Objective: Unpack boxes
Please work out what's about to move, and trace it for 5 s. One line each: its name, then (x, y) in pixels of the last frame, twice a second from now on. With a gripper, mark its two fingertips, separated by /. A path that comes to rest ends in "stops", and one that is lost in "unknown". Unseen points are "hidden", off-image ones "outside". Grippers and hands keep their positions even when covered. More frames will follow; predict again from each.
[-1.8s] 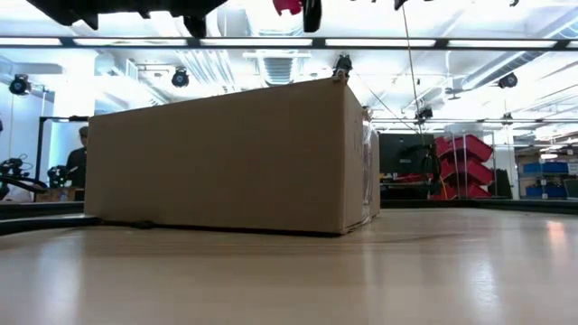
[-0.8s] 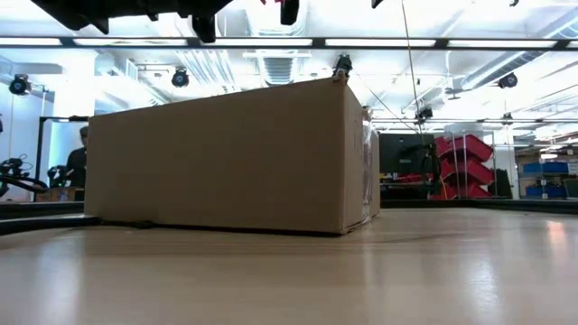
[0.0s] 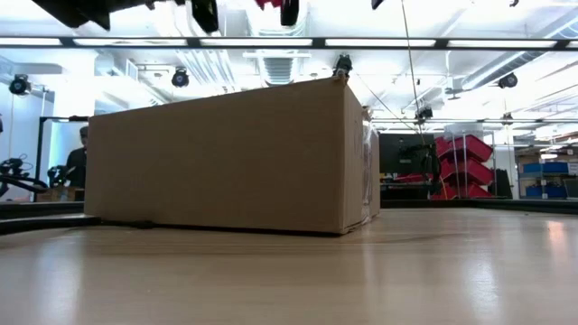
red utility knife: (270, 0) (267, 0) (266, 0) (267, 1) (266, 0) (266, 0) (261, 0) (250, 0) (247, 0) (231, 0) (236, 9)
robot's left gripper: outside outside outside (253, 21)/outside (265, 9)/outside (281, 1)/outside (268, 3)/outside (249, 4)/(248, 1) (245, 7)/(245, 4) outside (221, 25)/(220, 23)

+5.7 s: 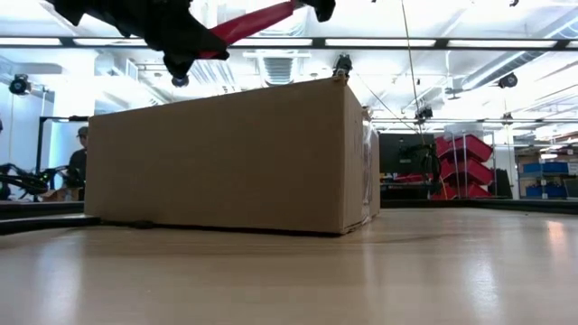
robot's left gripper: (226, 51)/(226, 49) (237, 47)/(236, 44) (237, 44)/(237, 41) (237, 45)/(236, 42) (232, 23)/(230, 17) outside outside outside outside outside outside
robot's right gripper: outside outside/(265, 14) (270, 12)/(270, 21) (271, 16)/(271, 17) outside outside outside outside outside outside outside

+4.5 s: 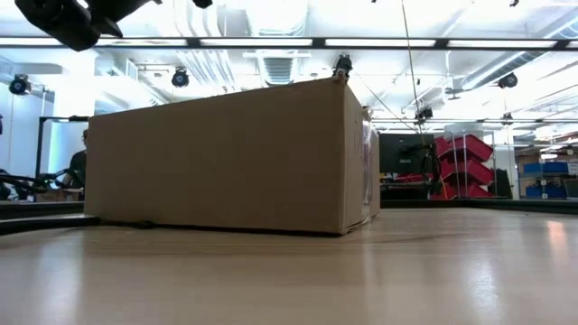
red utility knife: hidden hidden hidden hidden hidden (280, 0) (255, 1) (251, 16) (262, 29) stops
robot's left gripper: outside outside outside outside outside outside outside outside (256, 3)/(255, 1) outside outside
robot's right gripper: outside outside outside outside outside outside outside (259, 14)/(259, 25) (255, 26)/(255, 35) (259, 35)/(259, 42) (260, 38)/(260, 39)

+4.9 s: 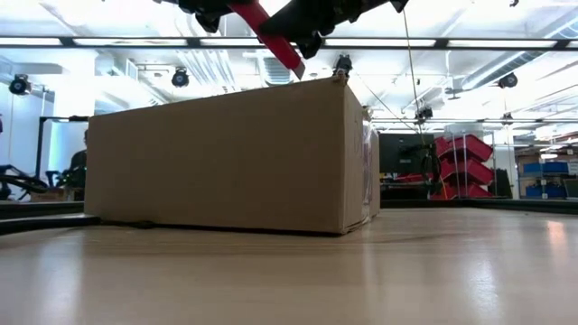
red utility knife: (265, 27) (261, 21) (261, 16) (260, 12) (260, 9) (259, 8) (259, 12) (259, 15) (249, 16) (238, 16) (259, 19)
robot's left gripper: outside outside outside outside outside outside outside outside outside outside (266, 0)/outside
robot's right gripper: (260, 37)/(260, 39) (256, 30)/(255, 31) (254, 24)/(254, 25) (252, 14)/(252, 15) (249, 7)/(249, 9) (249, 4)/(249, 5) (249, 4)/(249, 6) (255, 7)/(255, 15) (304, 52)/(303, 59) (335, 75)/(334, 77) (356, 43)/(356, 43)

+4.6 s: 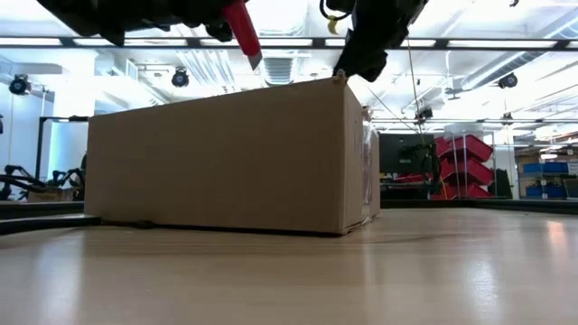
red utility knife: (236, 16) (265, 20) (295, 24) (318, 33) (315, 37) (313, 39) (313, 45) (315, 53) (315, 63) (308, 70) (299, 71)
robot's left gripper: outside outside outside (337, 4)/(335, 1) (338, 15)/(337, 12) (337, 23)/(336, 20) (344, 36)/(342, 33) (344, 38)/(343, 36) (340, 52)/(338, 50) (326, 63)/(325, 61) (316, 69)/(315, 67)
robot's right gripper: (338, 69)/(337, 71) (361, 33)/(361, 33) (357, 79)/(357, 79) (347, 91)/(347, 91) (342, 113)/(342, 113) (340, 125)/(340, 125) (340, 126)/(340, 126) (341, 127)/(341, 127) (342, 128)/(342, 128) (343, 130)/(343, 130) (339, 123)/(339, 123)

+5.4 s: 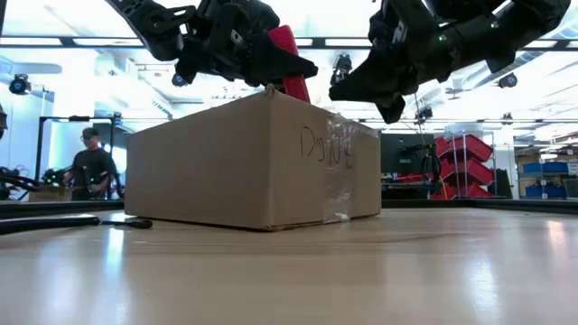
brown cardboard box: (255, 166) (237, 166) (225, 165) (223, 165) (221, 165) (215, 166) (209, 166) (206, 167) (209, 166) (222, 166) (235, 167)
red utility knife: (292, 71) (291, 68) (290, 67) (289, 71) (284, 73) (272, 70) (269, 77) (271, 78) (273, 74) (284, 75) (275, 78)
robot's left gripper: (316, 70)/(314, 68) (317, 64)/(316, 62) (318, 63)/(316, 61) (317, 65)/(315, 63) (306, 72)/(305, 70) (291, 79)/(290, 77) (289, 85)/(288, 84) (292, 82)/(291, 81) (294, 77)/(293, 75) (304, 70)/(303, 68) (311, 78)/(310, 77)
robot's right gripper: (330, 100)/(330, 100) (306, 106)/(306, 106) (303, 139)/(303, 139) (320, 155)/(320, 155) (322, 157)/(322, 157) (321, 156)/(321, 156) (323, 128)/(323, 128) (295, 122)/(295, 122) (265, 96)/(265, 96) (279, 123)/(279, 123) (302, 152)/(302, 152)

